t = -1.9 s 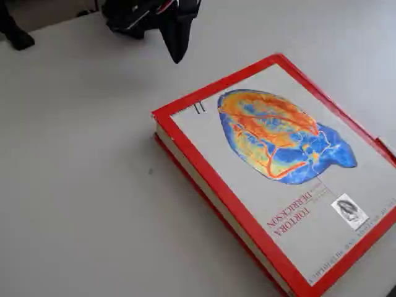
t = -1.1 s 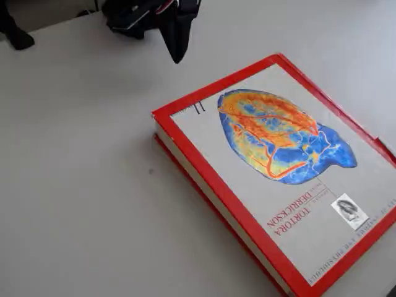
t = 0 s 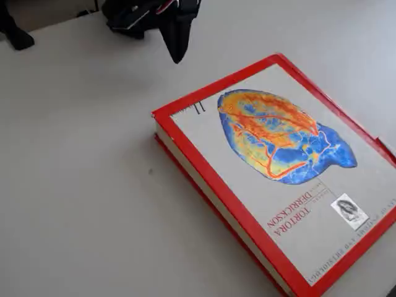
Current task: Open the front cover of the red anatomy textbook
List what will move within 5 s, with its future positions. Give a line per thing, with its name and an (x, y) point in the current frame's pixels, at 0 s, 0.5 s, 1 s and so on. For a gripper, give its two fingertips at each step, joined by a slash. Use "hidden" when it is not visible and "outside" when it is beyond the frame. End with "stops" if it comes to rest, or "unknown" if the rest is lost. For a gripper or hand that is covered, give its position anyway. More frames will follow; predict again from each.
red textbook front cover: (286, 163) (286, 163) (286, 163) (286, 163) (286, 163) (290, 157) (297, 147) (309, 126) (335, 61) (347, 56) (352, 55)
black robot gripper: (175, 62)/(178, 62) (177, 68)/(187, 69) (179, 73)/(196, 75) (172, 90)/(189, 93) (164, 109)/(179, 115) (166, 106)/(181, 113) (175, 87)/(193, 95) (193, 63)/(212, 71) (243, 14)/(266, 15) outside outside

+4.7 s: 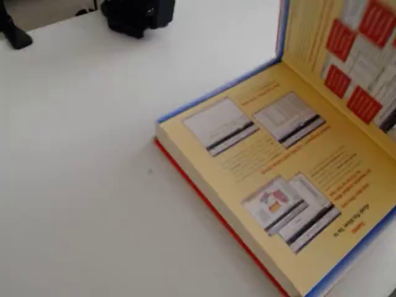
red textbook front cover: (351, 54) (353, 56) (355, 61) (355, 80) (355, 84) stops
black robot gripper: outside outside outside outside outside outside outside outside (187, 46)/(205, 45) (180, 57)/(191, 57) (173, 69)/(176, 69)

